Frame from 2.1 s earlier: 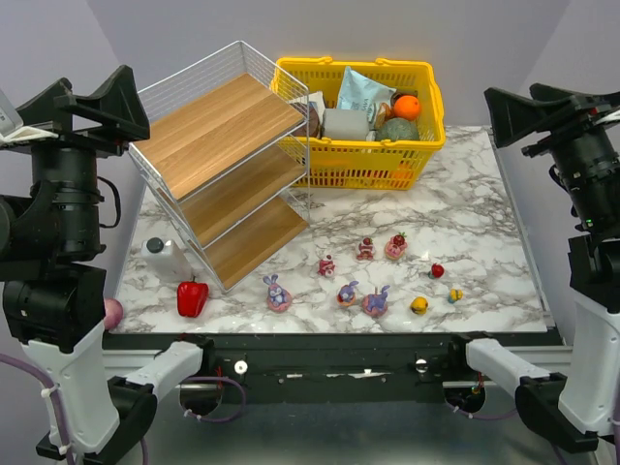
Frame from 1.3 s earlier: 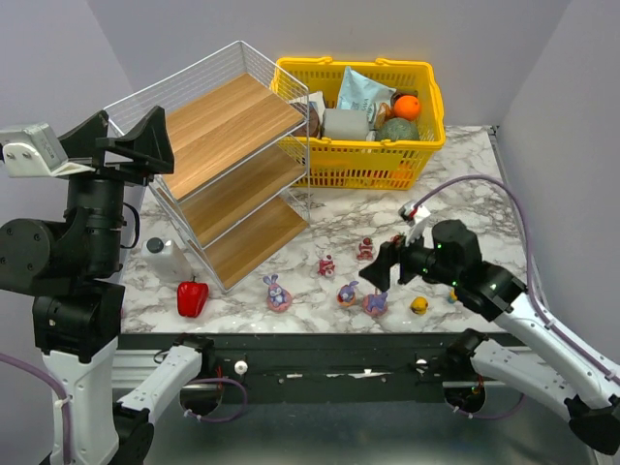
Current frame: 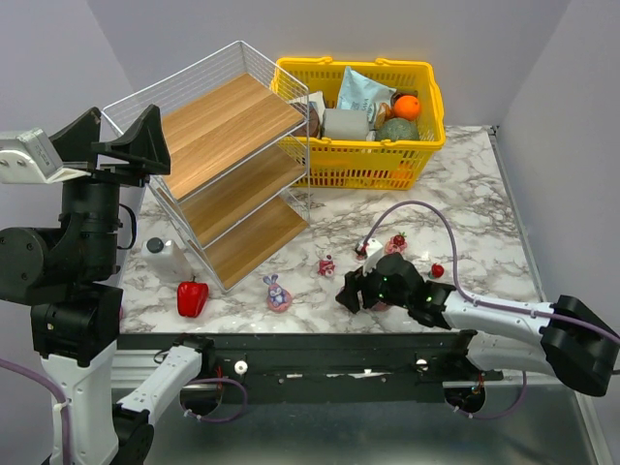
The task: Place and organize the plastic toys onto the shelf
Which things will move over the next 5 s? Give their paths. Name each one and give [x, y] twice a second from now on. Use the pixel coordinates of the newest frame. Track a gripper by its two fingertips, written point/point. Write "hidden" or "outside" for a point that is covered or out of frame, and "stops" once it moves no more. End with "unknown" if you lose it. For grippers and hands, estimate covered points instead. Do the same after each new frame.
purple bunny toy in orange cup: hidden hidden [332, 210] [334, 192] [336, 180] [340, 177] [335, 180] [331, 174] [319, 154] [301, 133] [268, 113]
robot's left gripper: [98, 106]/[153, 103] [94, 106]/[150, 102] [135, 104]/[190, 119] [234, 139]/[263, 177] [285, 136]/[310, 169] [316, 162]/[338, 201] [334, 177]/[344, 196] [329, 176]/[342, 194] [322, 159]/[337, 174] [260, 142]/[299, 161] [186, 129]/[231, 141]
robot's right gripper: [337, 296]/[352, 285] [334, 286]/[346, 279] [324, 207]/[339, 200] [340, 170]/[355, 162] [331, 174]/[346, 171] [336, 169]/[351, 167] [325, 177]/[338, 175] [321, 177]/[334, 171] [312, 159]/[325, 150] [294, 129]/[309, 119] [249, 112]/[266, 102]

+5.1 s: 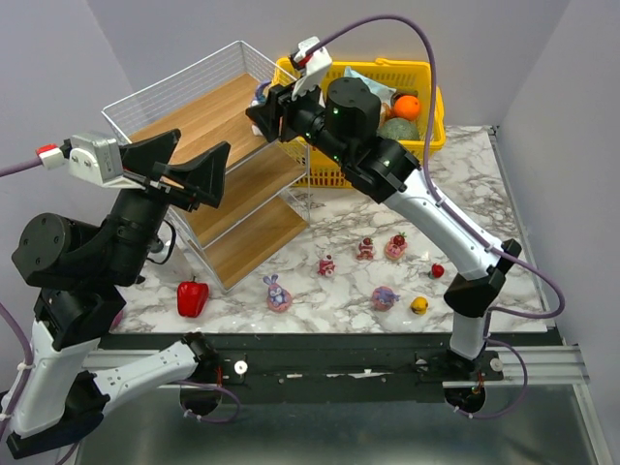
purple bunny toy sitting on pink donut: [278, 294] [278, 294] [278, 294] [278, 294] [278, 294] [278, 294] [278, 294] [278, 294] [276, 295] [274, 295] [284, 256]
robot's left gripper: [181, 129]/[227, 140] [170, 129]/[219, 136] [169, 128]/[219, 133] [168, 126]/[218, 132] [161, 125]/[212, 130] [154, 127]/[205, 132] [158, 133]/[208, 137] [155, 149]/[202, 152] [142, 174]/[183, 179] [148, 184]/[188, 190] [141, 198]/[182, 204]
robot's right gripper: [248, 110]/[266, 100] [254, 103]/[273, 95] [255, 102]/[275, 94] [253, 99]/[282, 88] [257, 107]/[291, 92] [278, 220]/[301, 195] [273, 297]/[296, 274] [259, 311]/[284, 292] [262, 304]/[284, 292] [267, 301]/[283, 293] [267, 267]/[287, 256]

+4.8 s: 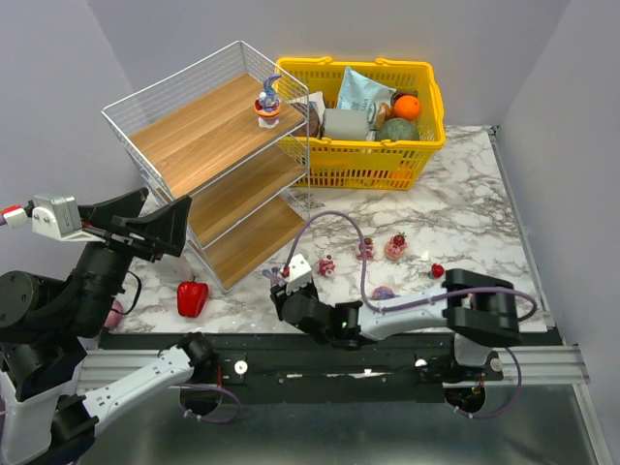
purple bunny toy sitting on pink donut: [279, 287] [289, 220] [269, 165] [236, 152] [231, 144] [230, 133] stops
robot's left gripper: [148, 187]/[188, 194] [140, 210]/[179, 215] [140, 213]/[181, 218] [130, 223]/[171, 227] [126, 226]/[168, 229] [126, 226]/[169, 229] [128, 226]/[171, 229] [126, 227]/[169, 229] [119, 228]/[162, 229] [123, 231]/[165, 233] [148, 248]/[185, 254]
robot's right gripper: [273, 293]/[291, 284] [278, 229]/[299, 216] [258, 176]/[280, 160] [228, 164]/[248, 149] [225, 155]/[246, 142] [219, 146]/[239, 136] [219, 147]/[240, 136] [214, 149]/[241, 135] [214, 149]/[247, 131] [291, 181]/[324, 164] [352, 263]/[385, 262]

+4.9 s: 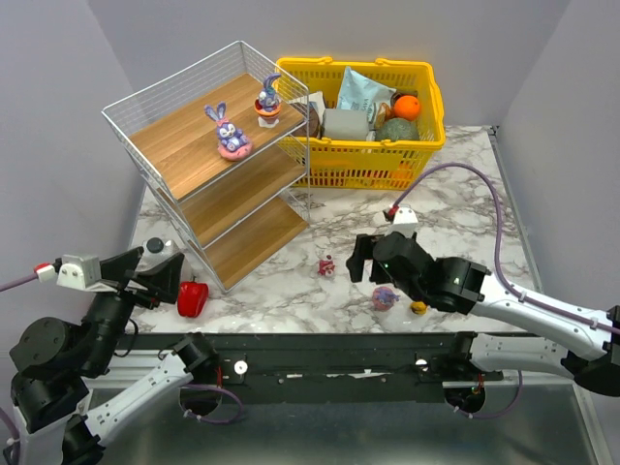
purple bunny toy lying on pink cake: [385, 298] hidden [385, 298] hidden hidden hidden [336, 267] [311, 271] [294, 265] stops
robot's left gripper: [143, 247]/[180, 252] [165, 252]/[200, 259] [178, 253]/[212, 261] [182, 249]/[216, 257] [181, 248]/[215, 257] [182, 251]/[215, 263] [215, 256]/[243, 277] [239, 255]/[263, 274] [267, 259]/[284, 266] [278, 267]/[282, 268] [281, 270]/[285, 272]
robot's right gripper: [349, 260]/[381, 258] [364, 284]/[397, 294] [376, 293]/[409, 307] [372, 291]/[401, 305] [370, 287]/[391, 297] [367, 286]/[384, 292] [334, 268]/[350, 265] [303, 275]/[312, 258] [280, 278]/[284, 255] [279, 279]/[282, 257] [276, 262]/[277, 257]

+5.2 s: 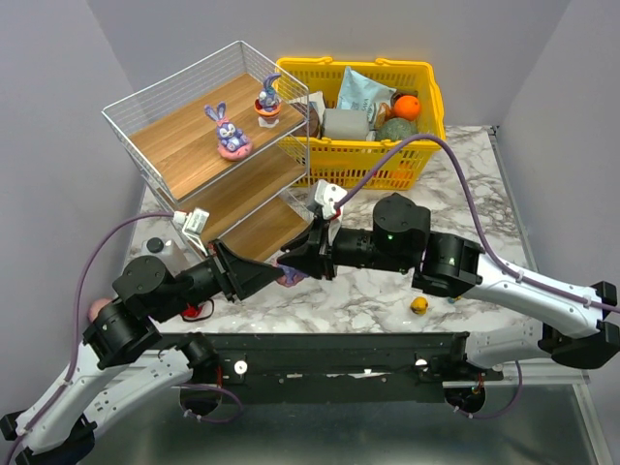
purple bunny toy lying on pink cake: [290, 267] [288, 262] [286, 269] [277, 284] [274, 286] [262, 259] [238, 205] [201, 169] [196, 163] stops
robot's left gripper: [279, 266]/[282, 268] [275, 261]/[279, 262] [271, 269]/[272, 271] [265, 285]/[264, 288] [263, 288]/[261, 291] [256, 283]/[251, 292] [149, 258]/[156, 275] [133, 258]/[156, 267] [125, 260]/[150, 269] stops
robot's right gripper: [278, 258]/[280, 250] [288, 255]/[305, 220] [302, 296]/[300, 242] [288, 312]/[274, 258] [273, 302]/[265, 278] [270, 299]/[262, 272] [232, 217]/[239, 194] [176, 178]/[194, 166] [177, 162]/[197, 153] [177, 165]/[197, 156] [174, 166]/[198, 153]

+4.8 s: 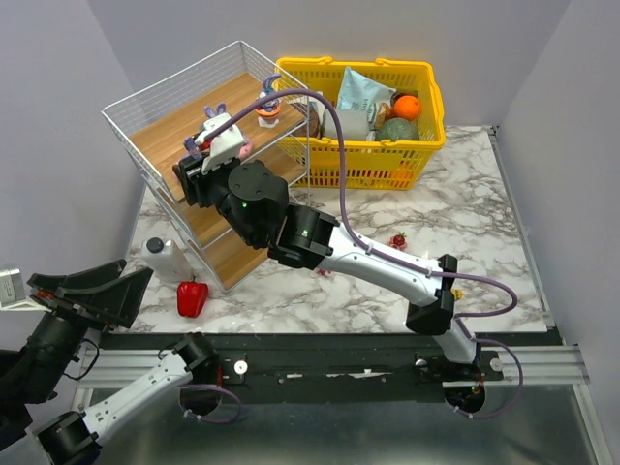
robot's left gripper: [123, 259]/[148, 267] [122, 259]/[148, 265] [122, 259]/[147, 265] [117, 259]/[144, 265] [149, 262]/[180, 270] [166, 270]/[195, 280] [172, 265]/[200, 278] [171, 264]/[199, 278] [156, 263]/[183, 279] [129, 262]/[155, 278] [127, 263]/[154, 279]
robot's right gripper: [177, 165]/[197, 155] [170, 175]/[202, 156] [171, 181]/[207, 156] [203, 190]/[241, 162] [298, 254]/[331, 241] [317, 273]/[347, 267] [312, 268]/[336, 264] [318, 259]/[327, 258] [303, 244]/[315, 242] [252, 217]/[266, 214] [242, 196]/[256, 192]

